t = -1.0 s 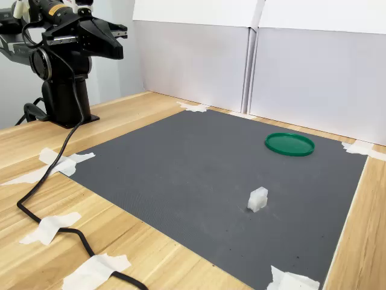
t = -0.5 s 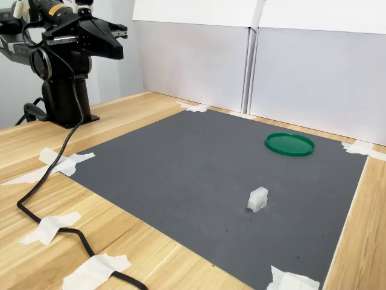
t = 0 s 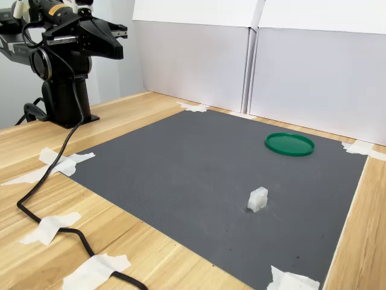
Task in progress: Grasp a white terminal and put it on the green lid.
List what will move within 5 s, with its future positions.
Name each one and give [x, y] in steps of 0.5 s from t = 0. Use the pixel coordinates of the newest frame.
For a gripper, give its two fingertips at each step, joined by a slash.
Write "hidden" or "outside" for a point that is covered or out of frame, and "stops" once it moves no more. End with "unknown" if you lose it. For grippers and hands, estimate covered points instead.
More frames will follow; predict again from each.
black robot gripper: [121, 54]/[123, 52] [121, 53]/[123, 51] [121, 43]/[123, 41] [122, 26]/[124, 25] [124, 20]/[128, 19] [151, 40]/[158, 37] [178, 59]/[188, 56] [210, 93]/[223, 84] [246, 146]/[259, 127] [259, 192]/[270, 169] [251, 187]/[265, 165]

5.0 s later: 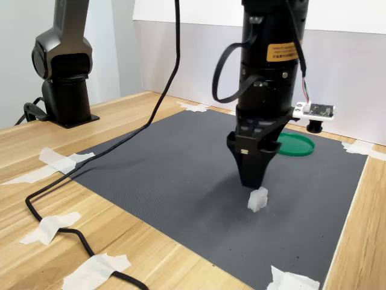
white terminal: [258, 199] [258, 199] [258, 199] hidden hidden hidden [277, 143] [286, 130] [289, 137] stops
black robot gripper: [251, 187]/[265, 165] [245, 197]/[260, 174] [246, 217]/[260, 194] [251, 219]/[263, 199] [254, 215]/[261, 203] [263, 191]/[266, 185] [280, 152]/[279, 147] [291, 137]/[286, 134] [294, 144]/[289, 141] [305, 129]/[293, 118] [260, 64]/[261, 58]

